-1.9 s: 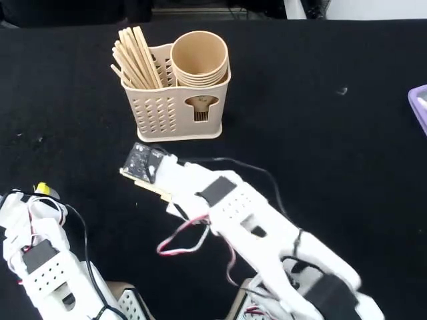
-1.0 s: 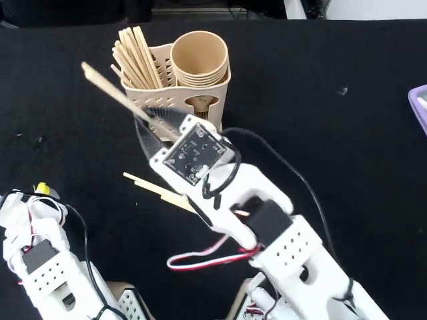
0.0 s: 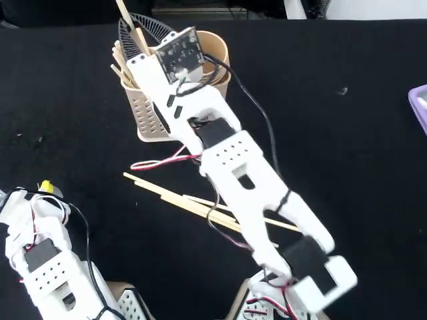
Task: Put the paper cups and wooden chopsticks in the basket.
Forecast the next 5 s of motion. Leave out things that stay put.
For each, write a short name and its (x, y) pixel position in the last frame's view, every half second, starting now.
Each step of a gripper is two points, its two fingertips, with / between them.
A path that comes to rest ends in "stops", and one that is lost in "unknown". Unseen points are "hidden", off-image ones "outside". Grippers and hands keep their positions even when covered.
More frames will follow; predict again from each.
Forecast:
wooden chopstick: (136, 36) (145, 68) stops
wooden chopstick: (138, 41) (149, 67) stops
wooden chopstick: (191, 205) (191, 205) (191, 205) (191, 205) (187, 205) (183, 209) (183, 216) (182, 219) (179, 211) (175, 198) (172, 184)
wooden chopstick: (219, 221) (219, 221) (219, 221) (219, 221) (214, 217) (211, 216) (217, 227) (218, 229) (214, 221) (207, 208) (201, 196)
wooden chopstick: (242, 213) (242, 213) (242, 213) hidden hidden hidden hidden (230, 245) (229, 246) (229, 248) (228, 249)
right gripper: (121, 19)/(131, 14) (125, 29)/(139, 19) (172, 131)/(184, 122) (196, 192)/(206, 181) (202, 213)/(211, 200) (204, 217)/(212, 205) (207, 225)/(213, 214) (207, 227)/(213, 218) (206, 219)/(211, 211) (203, 207)/(207, 200) (200, 195)/(204, 189)

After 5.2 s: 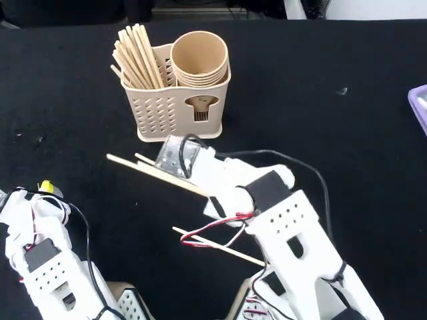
wooden chopstick: (170, 179) (153, 128) (137, 77) (148, 127) (184, 186) (228, 196) (237, 195) (235, 191) (233, 185) (232, 180) (174, 103)
wooden chopstick: (198, 191) (185, 153) (172, 115) (180, 156) (212, 203) (254, 213) (262, 212) (260, 207) (257, 202) (255, 197) (193, 127)
right gripper: (199, 191)/(203, 184) (186, 159)/(192, 151) (174, 127)/(182, 118) (180, 163)/(187, 155) (205, 202)/(210, 195) (244, 205)/(249, 198) (246, 205)/(254, 191) (241, 200)/(249, 187) (237, 194)/(244, 184) (233, 187)/(238, 181) (177, 121)/(188, 114)

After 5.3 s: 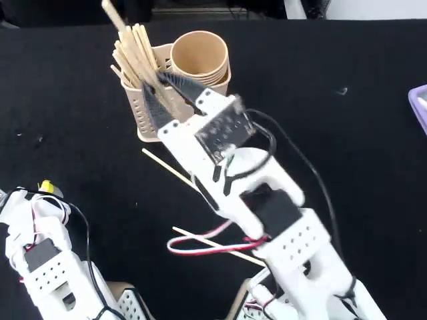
wooden chopstick: (190, 184) (190, 184) (190, 184) (190, 184) (190, 184) (190, 184) (190, 184) (190, 184) (192, 198) (195, 216) (199, 230)
wooden chopstick: (139, 57) (133, 38) (139, 40) (140, 52) (141, 64) (142, 73) stops
wooden chopstick: (156, 85) (140, 50) (142, 48) (143, 57) (144, 66) (145, 73) stops
right gripper: (144, 81)/(158, 73) (118, 29)/(133, 21) (128, 36)/(140, 28) (146, 89)/(158, 80) (164, 141)/(175, 131) (179, 185)/(190, 174) (182, 193)/(192, 180) (185, 189)/(191, 181) (190, 202)/(195, 194) (196, 219)/(200, 212) (202, 232)/(207, 224)

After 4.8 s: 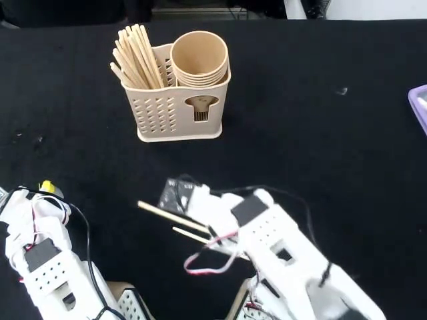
wooden chopstick: (197, 227) (202, 235) (202, 235) (202, 235) (202, 235) (202, 235) (198, 224) (182, 170) (159, 69) (133, 38) (135, 41)
wooden chopstick: (228, 250) (228, 250) (228, 250) (228, 250) (228, 250) (228, 250) (223, 240) (206, 189) (169, 100) (140, 56) (138, 52)
right gripper: (199, 229)/(203, 222) (207, 236)/(212, 228) (199, 245)/(206, 231) (204, 239)/(210, 226) (202, 242)/(208, 227) (199, 245)/(206, 231) (195, 229)/(199, 222) (180, 177)/(186, 169) (155, 89)/(168, 79) (118, 34)/(132, 25) (123, 38)/(135, 31)

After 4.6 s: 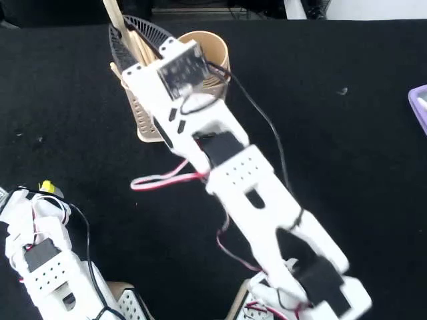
wooden chopstick: (128, 36) (136, 43) (143, 71) stops
wooden chopstick: (135, 50) (139, 52) (141, 74) stops
left gripper: (11, 215)/(17, 209) (11, 215)/(17, 209) (11, 215)/(17, 209) (10, 205)/(17, 200) (44, 198)/(51, 195) (63, 199)/(71, 197) (68, 206)/(75, 204) (72, 213)/(79, 211) (52, 222)/(58, 218) (77, 214)/(83, 212) (74, 214)/(81, 212)
right gripper: (110, 25)/(124, 17) (126, 42)/(138, 35) (141, 52)/(154, 43) (185, 109)/(192, 104) (221, 148)/(227, 146) (241, 171)/(248, 171) (252, 187)/(259, 186) (263, 203)/(270, 202) (266, 206)/(272, 205) (274, 204)/(280, 203) (275, 204)/(282, 203)

